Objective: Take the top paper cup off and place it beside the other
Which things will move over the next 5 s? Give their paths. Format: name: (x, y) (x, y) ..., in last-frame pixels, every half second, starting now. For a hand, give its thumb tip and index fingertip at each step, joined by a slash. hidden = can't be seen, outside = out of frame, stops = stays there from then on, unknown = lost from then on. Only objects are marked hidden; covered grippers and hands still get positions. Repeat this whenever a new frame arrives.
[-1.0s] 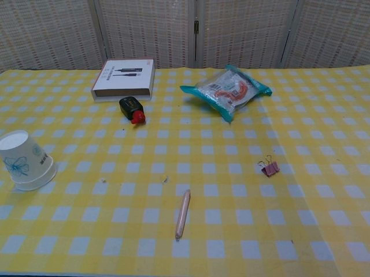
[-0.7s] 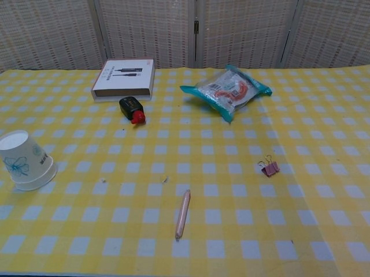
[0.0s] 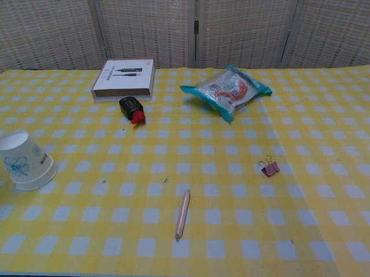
white paper cup with blue flower print: (25, 158) (25, 158) (25, 158) (25, 158) (25, 158) (25, 155) (23, 142) (18, 137) (14, 134) (24, 135) (32, 127)
white paper cup with blue flower print: (28, 164) (28, 164) (28, 164) (28, 164) (28, 164) (29, 163) (27, 150) (22, 145) (18, 143) (33, 149) (48, 149)
black and silver robot hand: outside (0, 149)/(42, 114) (3, 156)/(45, 123) (2, 156)/(40, 129) (2, 154)/(34, 132) (3, 148)/(32, 130) (1, 134)/(28, 117) (0, 130)/(24, 114) (0, 127)/(20, 110) (2, 126)/(27, 108) (7, 119)/(32, 99)

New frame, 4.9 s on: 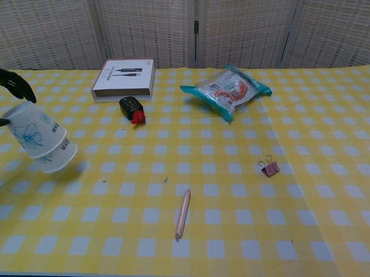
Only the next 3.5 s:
white paper cup with blue flower print: (35, 130) (24, 115) (43, 116) (73, 131) (83, 145) (83, 153) stops
white paper cup with blue flower print: (49, 148) (44, 153) stops
black and silver robot hand: (9, 122)/(35, 102) (2, 106)/(21, 87) (22, 108)/(42, 88) (52, 124)/(76, 104) (66, 139)/(88, 121) (66, 147)/(90, 128) (55, 130)/(92, 84) outside

